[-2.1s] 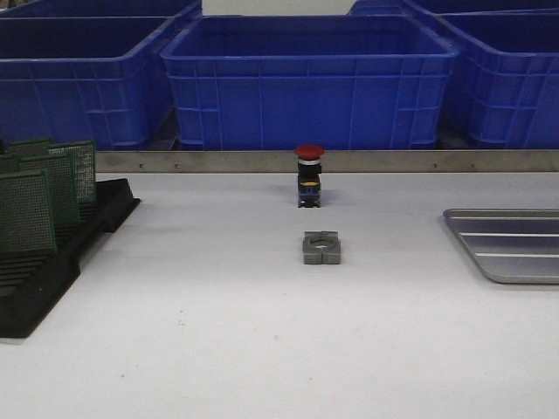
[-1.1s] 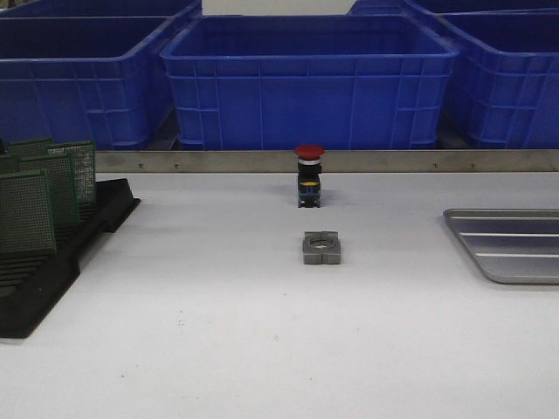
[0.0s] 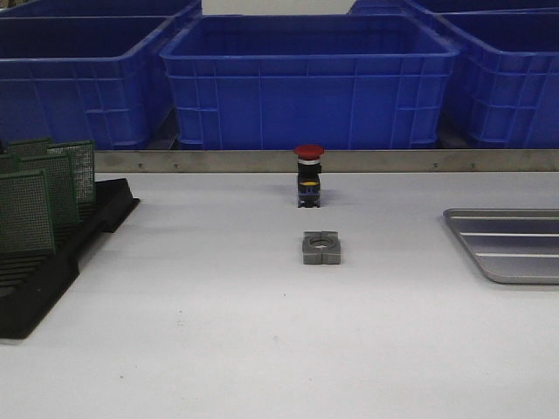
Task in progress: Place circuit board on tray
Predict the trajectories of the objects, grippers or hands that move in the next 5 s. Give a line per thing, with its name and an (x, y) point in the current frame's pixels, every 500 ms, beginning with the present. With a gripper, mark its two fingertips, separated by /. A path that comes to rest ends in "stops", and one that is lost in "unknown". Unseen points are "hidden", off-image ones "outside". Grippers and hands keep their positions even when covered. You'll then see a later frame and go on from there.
green perforated circuit board: hidden hidden hidden hidden (56, 129) (121, 101) (231, 55) (252, 45) stops
robot's left gripper: outside outside outside outside outside (168, 45)/(168, 45) (250, 9)/(250, 8) stops
robot's right gripper: outside outside outside outside outside outside outside outside outside (554, 20)/outside (286, 52)/(322, 44)

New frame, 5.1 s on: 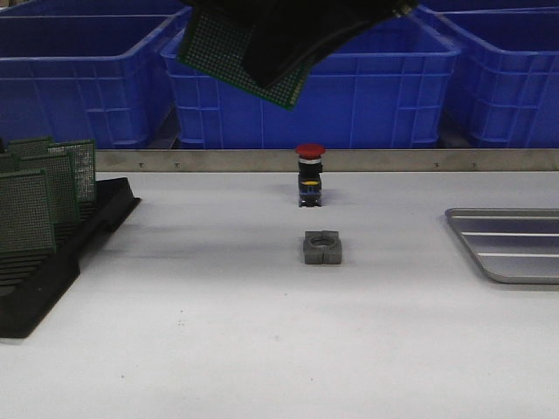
green perforated circuit board: (252, 45) (266, 64) (379, 125) (431, 176) (483, 227) (504, 248) stops
green perforated circuit board: (23, 214) (23, 214) (23, 214) (23, 214) (23, 214) (23, 214) (23, 214) (26, 198) (59, 157) (184, 88) (269, 65)
robot's left gripper: (250, 9)/(250, 8) (246, 15)/(246, 12) outside outside (192, 33)/(180, 47) (59, 108)/(32, 134) (35, 164)/(19, 185) (30, 204)/(28, 207) (69, 142)/(68, 142) (224, 54)/(224, 54) (292, 38)/(292, 38)
robot's right gripper: (272, 56)/(307, 48) (284, 66)/(285, 66) (400, 133)/(401, 133) (519, 206)/(528, 210) (537, 158)/outside (552, 100)/outside (553, 100)/outside (553, 100)/outside (552, 58)/outside (432, 47)/(465, 37) (344, 64)/(370, 44)

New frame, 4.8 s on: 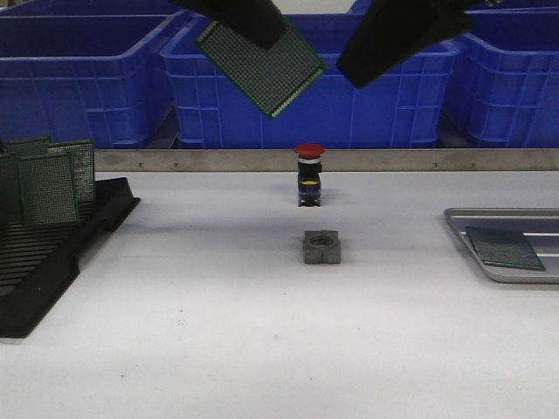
green perforated circuit board: (261, 62) (281, 70) (278, 71) (314, 91) (458, 154) (521, 238) (518, 244) stops
robot's left gripper: (275, 31)/(275, 31) (295, 36)/(295, 36) (292, 39)/(292, 40) (288, 8)/(285, 15) outside outside (209, 4)/(209, 4) outside outside outside outside
robot's right gripper: (364, 57)/(390, 39) (309, 92)/(337, 76) (316, 99)/(318, 98) (347, 130)/(348, 130) (536, 157)/(536, 157) (547, 207)/outside outside outside outside outside outside

